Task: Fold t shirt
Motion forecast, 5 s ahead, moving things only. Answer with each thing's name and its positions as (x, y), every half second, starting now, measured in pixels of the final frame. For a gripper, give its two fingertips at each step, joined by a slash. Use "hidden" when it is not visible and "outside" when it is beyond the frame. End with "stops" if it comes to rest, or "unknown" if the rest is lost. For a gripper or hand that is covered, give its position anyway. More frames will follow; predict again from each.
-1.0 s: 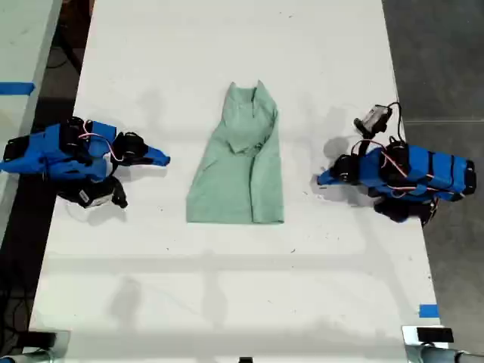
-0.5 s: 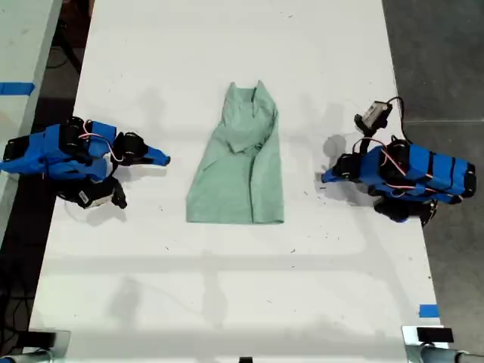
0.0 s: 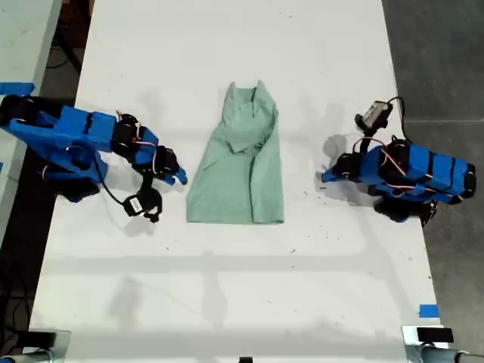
robot's left gripper: (185, 181)/(180, 181) (192, 189)/(178, 188) (198, 186)/(198, 186) (224, 182)/(224, 181) (251, 187)/(239, 185) (220, 139)/(220, 139) (172, 149)/(172, 149) (175, 156)/(175, 156) stops

